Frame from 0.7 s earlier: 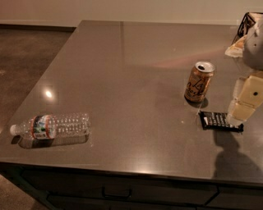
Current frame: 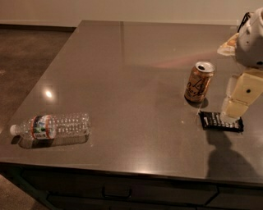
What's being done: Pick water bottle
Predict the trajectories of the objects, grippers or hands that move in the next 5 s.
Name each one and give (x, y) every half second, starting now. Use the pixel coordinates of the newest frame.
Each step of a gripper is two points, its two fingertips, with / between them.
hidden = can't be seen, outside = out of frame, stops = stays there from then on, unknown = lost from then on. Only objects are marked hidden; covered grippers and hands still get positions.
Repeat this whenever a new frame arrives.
robot gripper: (227, 120)/(224, 52) (206, 116)/(198, 48) (186, 111)/(173, 43) (159, 118)/(140, 50) (142, 126)/(123, 61) (126, 136)/(109, 73) (112, 142)/(100, 81) (101, 145)/(92, 87) (94, 148)/(87, 92) (87, 149)/(83, 99) (82, 147)/(80, 107)

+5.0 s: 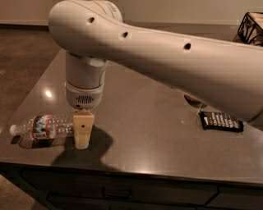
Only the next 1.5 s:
clear plastic water bottle: (53, 127) (55, 121) (56, 115) (57, 111)
robot gripper: (82, 147)/(80, 107) (84, 137)/(82, 104) (86, 126)/(84, 101) (87, 119)/(86, 99)

